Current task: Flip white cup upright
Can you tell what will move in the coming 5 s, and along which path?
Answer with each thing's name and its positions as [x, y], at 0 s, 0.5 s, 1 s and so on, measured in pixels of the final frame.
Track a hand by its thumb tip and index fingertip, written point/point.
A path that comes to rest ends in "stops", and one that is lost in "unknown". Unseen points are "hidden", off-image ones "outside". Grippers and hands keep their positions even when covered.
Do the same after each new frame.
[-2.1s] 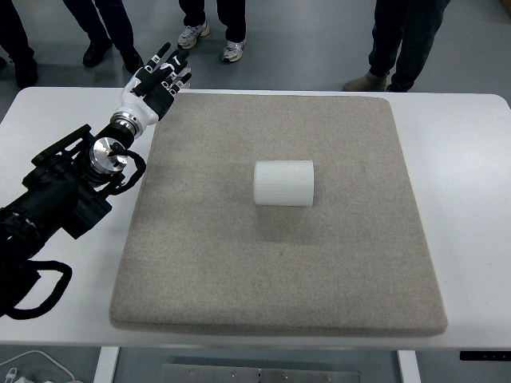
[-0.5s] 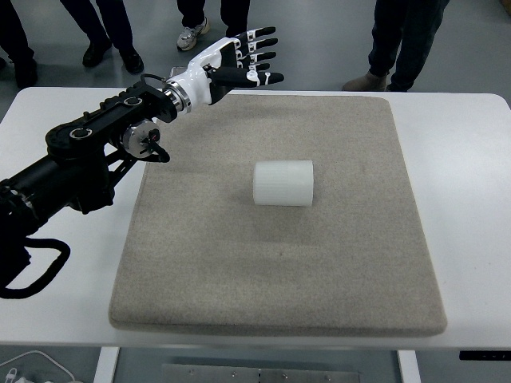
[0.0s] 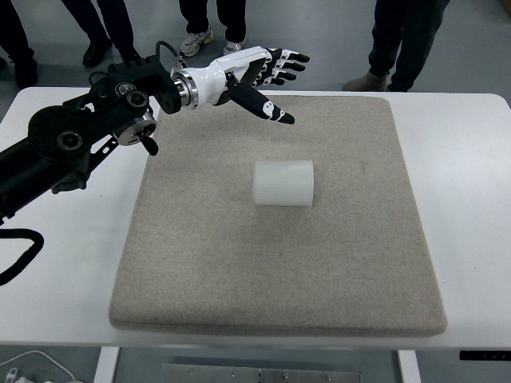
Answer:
white cup: [283, 183] [283, 183] [283, 183] [283, 183] [283, 183] [283, 183] [283, 184] [285, 186] [289, 163] [294, 122] [284, 79]
black and white robot hand: [293, 121]/[308, 59] [283, 156]/[310, 97] [288, 170]/[315, 113] [293, 185]/[320, 130] [298, 199]/[325, 146] [297, 206]/[324, 155] [294, 204]/[319, 161] [296, 208]/[321, 167] [304, 184]/[325, 141] [310, 137]/[326, 90] [295, 88]/[306, 36]

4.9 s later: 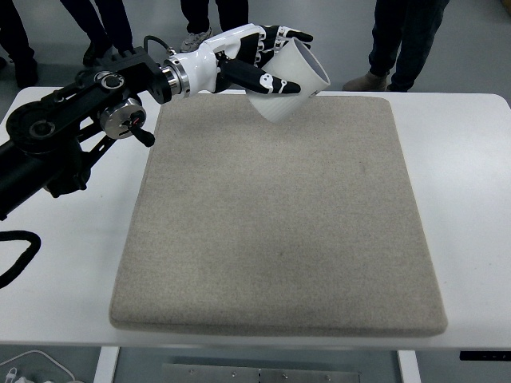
white cup: [287, 81] [268, 74] [240, 82] [212, 90] [208, 103] [214, 126] [215, 135] [213, 140] [210, 147] stops
black and white robot hand: [299, 89]/[312, 38] [274, 81]/[281, 26] [244, 88]/[247, 35] [214, 94]/[213, 44] [211, 108]/[212, 61] [217, 132]/[220, 86] [218, 141]/[222, 96] [216, 146]/[221, 101] [212, 152]/[218, 107] [211, 150]/[216, 106] [210, 149]/[214, 103]

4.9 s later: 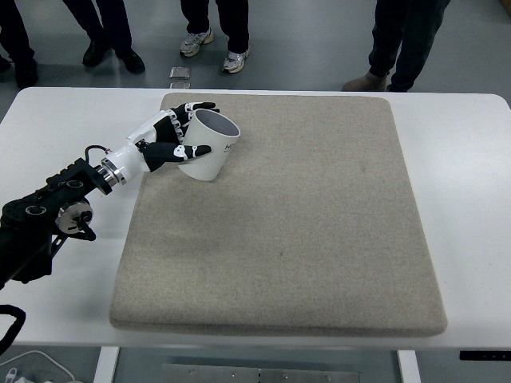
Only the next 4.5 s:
white cup: [208, 144] [210, 154] stops
black and white robot hand: [211, 148]/[215, 105] [209, 150]/[211, 98] [207, 146]/[208, 92] [191, 107]/[186, 52] [177, 68]/[165, 29] [164, 31]/[145, 10] [164, 21]/[142, 11] [179, 47]/[163, 35] [170, 41]/[158, 37] [164, 37]/[154, 37]

